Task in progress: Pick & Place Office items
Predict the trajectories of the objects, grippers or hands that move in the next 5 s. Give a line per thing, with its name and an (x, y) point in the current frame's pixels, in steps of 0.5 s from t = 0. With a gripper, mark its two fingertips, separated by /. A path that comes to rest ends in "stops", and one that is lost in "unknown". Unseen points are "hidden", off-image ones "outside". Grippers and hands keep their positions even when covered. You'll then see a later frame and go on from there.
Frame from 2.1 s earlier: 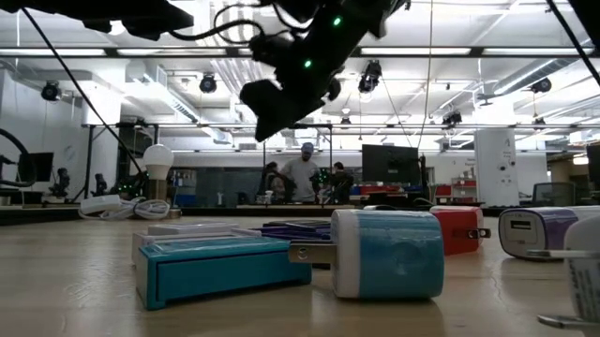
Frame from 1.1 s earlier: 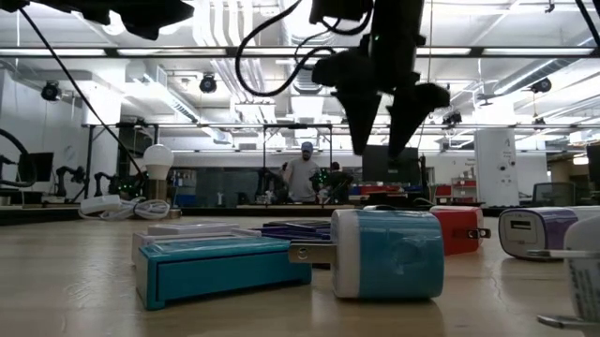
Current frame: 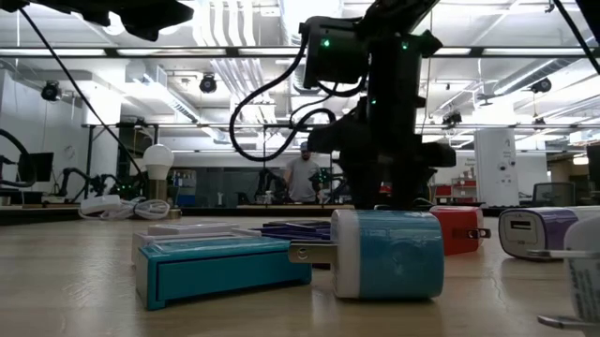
black and white USB charger: (381, 221) hidden hidden (248, 128) (148, 158) (105, 173) (85, 157) (74, 144) (86, 164) (105, 196) (117, 215)
robot's left gripper: (193, 12)/outside (193, 12)/outside (191, 5)/outside outside outside stops
robot's right gripper: (363, 224)/(392, 224) (370, 223)/(385, 223) (347, 203)/(361, 205) (230, 117)/(243, 130) (138, 141)/(152, 153) (90, 160)/(107, 174) (80, 152)/(97, 165) (68, 141)/(83, 151) (78, 156)/(92, 165) (101, 197)/(116, 207) (106, 205)/(121, 215)

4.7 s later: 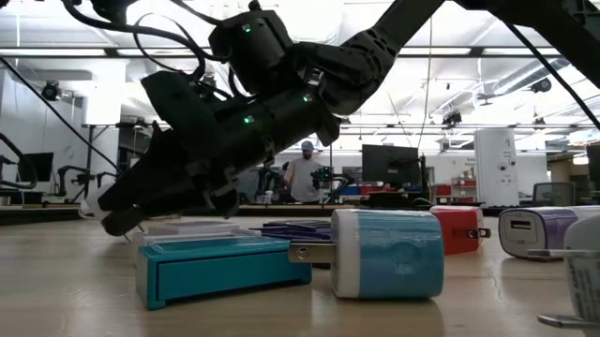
black and white USB charger: (114, 211) (119, 218) (120, 221) stops
robot's left gripper: outside outside outside outside (152, 19)/outside (139, 88)/(109, 70) (127, 155)/(87, 142) (133, 197)/(93, 194) (136, 226)/(95, 230) (130, 226)/(103, 229) (127, 225)/(107, 227)
robot's right gripper: (105, 203)/(120, 213) (106, 207)/(125, 219) (107, 206)/(131, 219) (101, 125)/(118, 148) (182, 65)/(190, 89) (273, 60)/(276, 82) (291, 69)/(295, 89) stops

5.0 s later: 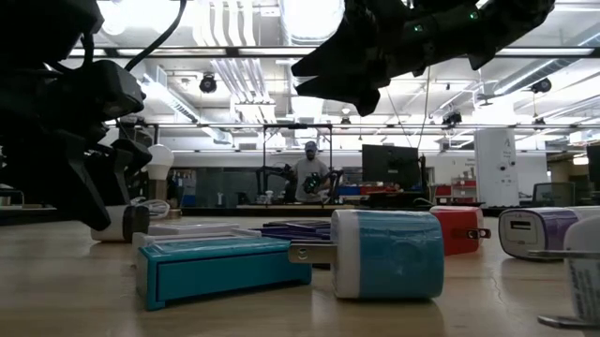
black and white USB charger: (120, 224) (114, 134) (45, 11) hidden hidden hidden hidden hidden hidden hidden hidden
robot's left gripper: (127, 225)/(107, 227) (129, 148)/(109, 142) (37, 26)/outside outside outside outside outside outside outside outside outside
robot's right gripper: (291, 72)/(296, 91) (292, 73)/(296, 92) (292, 74)/(296, 92) (293, 75)/(297, 93) (294, 78)/(298, 95) (295, 81)/(299, 97) (297, 84)/(301, 100) (297, 84)/(301, 101) (297, 82)/(302, 101) (302, 90)/(309, 118) (378, 170)/(398, 186)

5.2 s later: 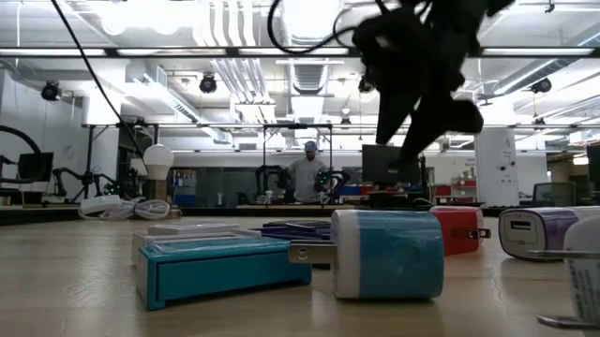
pink and white USB charger: (457, 226) (457, 226) (457, 226) (457, 226) (457, 226) (458, 227) (459, 227) (456, 226) (430, 192) (353, 110) (283, 34)
red USB charger: (448, 231) (448, 231) (448, 231) (448, 231) (439, 227) (429, 224) (426, 232) stops
robot's left gripper: outside outside outside outside (186, 12)/(176, 4) (187, 12)/(177, 4) (186, 17)/(177, 10) (187, 17)/(177, 10) (187, 17)/(177, 10) (186, 15)/(177, 8) (182, 1)/outside
robot's right gripper: (380, 145)/(401, 162) (445, 128)/(465, 142) (446, 182)/(469, 192) (436, 180)/(460, 194) (441, 205)/(464, 217) (443, 217)/(463, 225) (451, 224)/(464, 228) (448, 223)/(461, 228) (432, 203)/(441, 208) (350, 101)/(358, 117) (273, 1)/(278, 29)

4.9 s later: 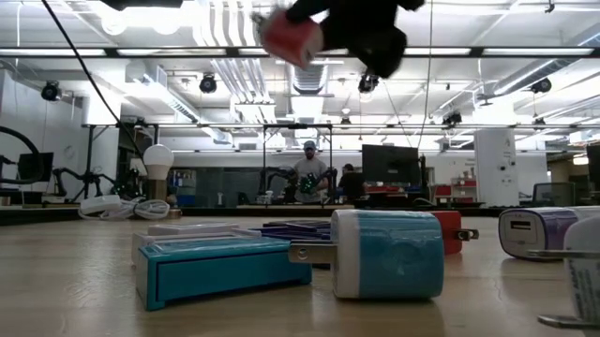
pink and white USB charger: (292, 38) (250, 16) (249, 4) (248, 4) (248, 5) stops
robot's left gripper: (182, 1)/outside (177, 9)/outside (181, 17)/outside (201, 29)/(186, 1) (234, 41)/(222, 17) (256, 23)/outside (259, 25)/outside (258, 26)/(253, 14) stops
robot's right gripper: (288, 22)/(293, 48) (249, 4)/(257, 24) outside/(255, 9) outside/(255, 10) outside/(253, 8) outside/(253, 14) outside/(253, 13) outside/(253, 14) outside/(253, 13) outside/(254, 15) outside/(257, 23)

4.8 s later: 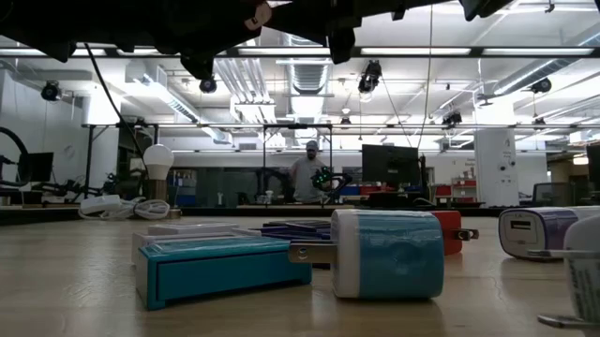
pink and white USB charger: (251, 8) (251, 9) (247, 6) (156, 9) (79, 13) hidden hidden hidden hidden hidden hidden
robot's left gripper: (258, 25)/(253, 13) (258, 25)/(252, 12) (253, 23)/(247, 11) (209, 30)/(196, 16) outside outside outside outside outside outside outside
robot's right gripper: outside/(256, 20) outside/(258, 25) outside/(286, 23) (331, 43)/(336, 79) (332, 52)/(338, 86) (336, 79)/(345, 102) (339, 96)/(350, 112) stops

